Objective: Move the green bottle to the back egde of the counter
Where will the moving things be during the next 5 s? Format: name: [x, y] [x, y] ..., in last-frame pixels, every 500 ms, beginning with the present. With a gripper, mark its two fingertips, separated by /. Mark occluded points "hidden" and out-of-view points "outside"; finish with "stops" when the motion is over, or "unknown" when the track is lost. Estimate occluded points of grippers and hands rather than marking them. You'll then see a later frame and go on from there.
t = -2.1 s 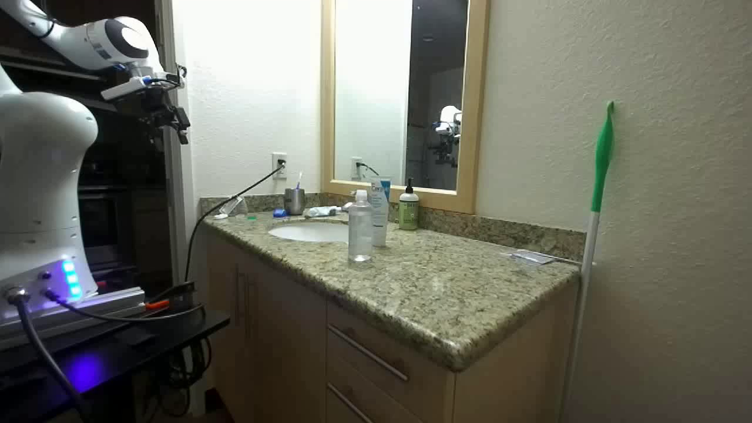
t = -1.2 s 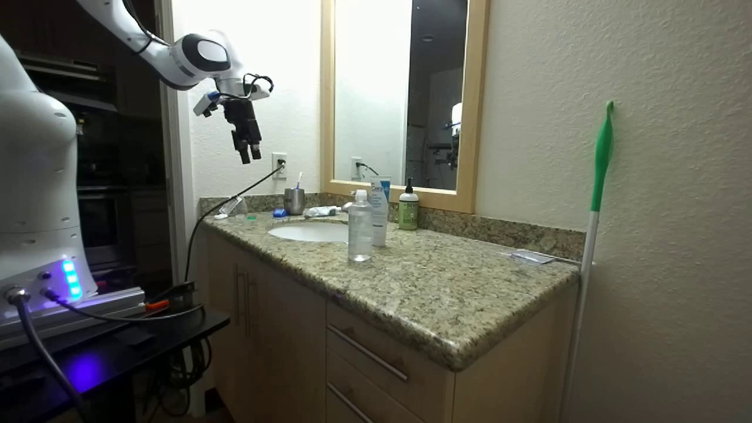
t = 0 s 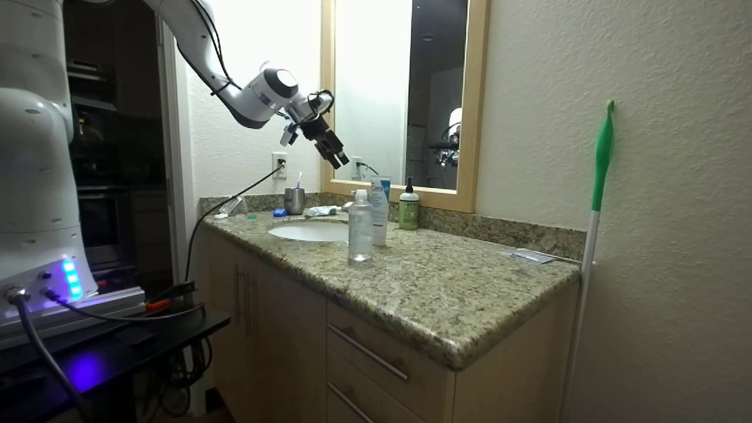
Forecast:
gripper: [346, 164]/[338, 168] [380, 144]/[374, 153] [380, 152]/[371, 160] [392, 168]/[379, 175] [397, 183]/[386, 189] [401, 185]/[395, 191] [401, 187]/[395, 191] [409, 180]/[405, 182] [410, 182]/[406, 184] [411, 184]/[408, 186] [415, 183]/[413, 184]

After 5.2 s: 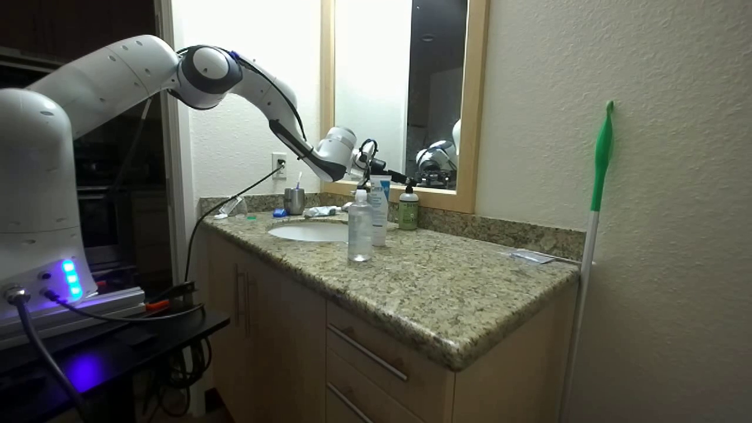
green soap pump bottle: [408, 209] [401, 205] [395, 201] [377, 201] [338, 209] [334, 191] [329, 173] [324, 156] [323, 155] [318, 162] [301, 193]
gripper: [414, 185]/[413, 186] [414, 185]/[414, 186] [410, 185]/[409, 185] [392, 172]/[390, 172] [357, 187]/[355, 188] [327, 194]/[324, 194] [341, 153]/[339, 154] [337, 125]/[335, 126] [334, 124]/[332, 125] [336, 115]/[335, 116] [319, 172]/[317, 172]

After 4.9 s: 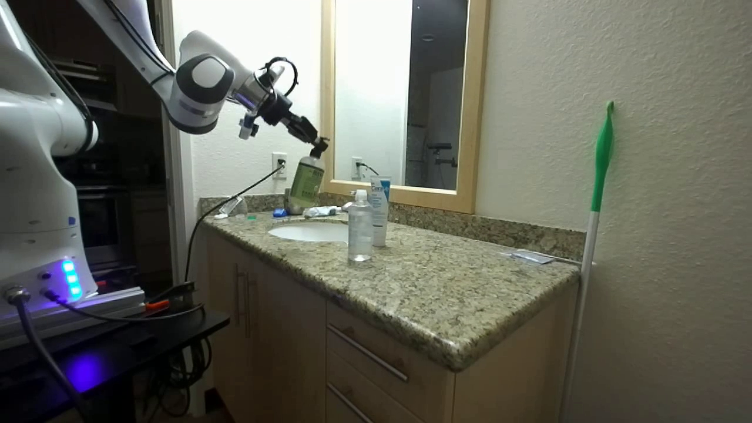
green soap pump bottle: [308, 179] [305, 199] [316, 174] [317, 178] [316, 186] [316, 193] [328, 175] [321, 189] [323, 185] [326, 179] [325, 179]
gripper: [325, 148]/[324, 148] [324, 174]/[322, 174] [332, 139]/[331, 140] [336, 134]/[335, 135] [335, 148]/[334, 149] [334, 167]/[333, 168] [343, 146]/[343, 147] [340, 160]/[340, 161] [342, 144]/[343, 144] [338, 145]/[339, 145] [335, 142]/[336, 142]

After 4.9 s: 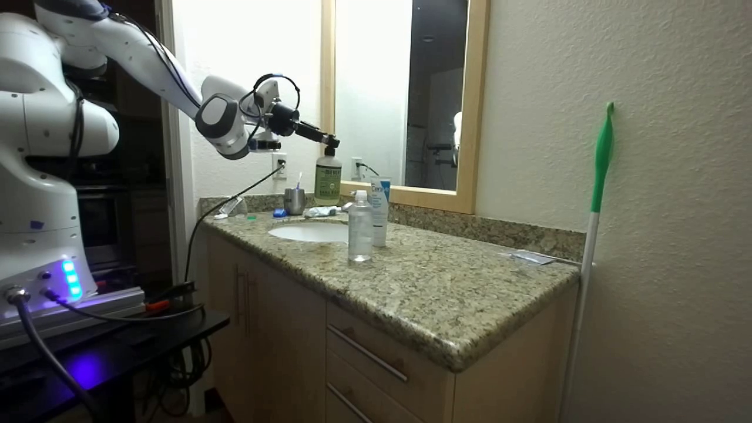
green soap pump bottle: [328, 175] [319, 190] [317, 201] [315, 205] [313, 208] [310, 215] [309, 218] [309, 218] [309, 219] [307, 220] [302, 221]
gripper: [337, 143]/[337, 143] [329, 154]/[330, 154] [328, 164]/[330, 164] [327, 170]/[328, 170] [325, 174]/[327, 174] [323, 182]/[324, 183] [322, 183]/[324, 184] [323, 178]/[325, 179] [321, 184]/[322, 184] [318, 187]/[320, 187] [308, 194]/[315, 196]

